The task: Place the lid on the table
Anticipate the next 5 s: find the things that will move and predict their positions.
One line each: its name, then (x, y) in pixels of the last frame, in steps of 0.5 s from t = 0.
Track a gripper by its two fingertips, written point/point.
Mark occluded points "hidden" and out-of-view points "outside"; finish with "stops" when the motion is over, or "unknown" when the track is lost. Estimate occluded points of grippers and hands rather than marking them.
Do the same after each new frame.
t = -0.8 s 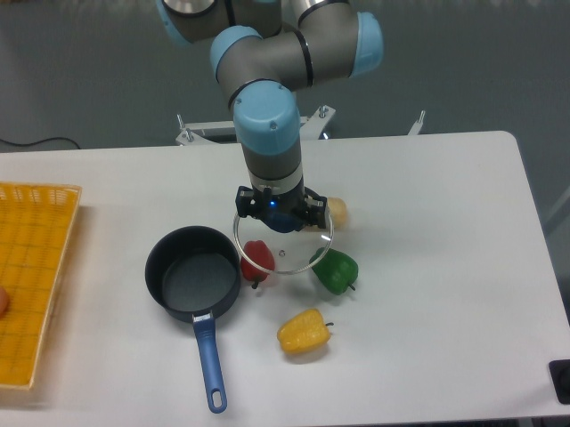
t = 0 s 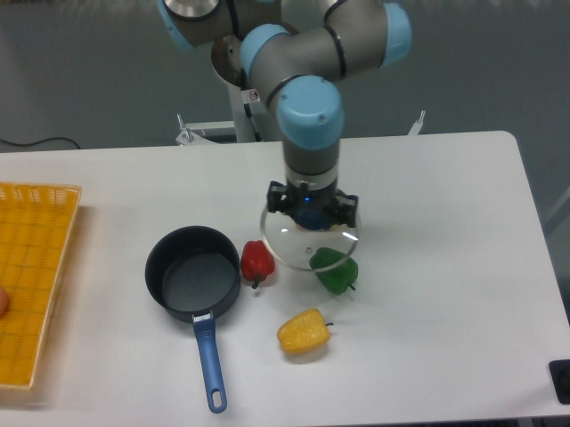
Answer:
glass lid with blue knob: (309, 236) (356, 228) (383, 232) (403, 240) (413, 247) (417, 255) (419, 262) (418, 265) (417, 268) stops
gripper: (324, 228)/(295, 223) (370, 221)/(341, 214) (407, 226)/(379, 217) (425, 238)/(397, 229) (428, 247)/(401, 238) (434, 255)/(407, 245) (436, 265)/(409, 255) (433, 270)/(407, 260) (433, 272)/(407, 262) stops

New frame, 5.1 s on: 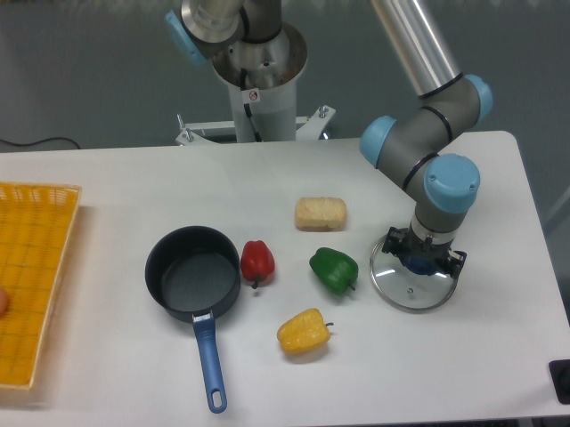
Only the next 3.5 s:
gripper: (430, 274)/(404, 264) (430, 274)/(403, 264) (432, 275)/(401, 263) (433, 275)/(400, 262) (436, 274)/(400, 261) (441, 274)/(398, 259) (451, 270)/(404, 253) (452, 259)/(405, 239)

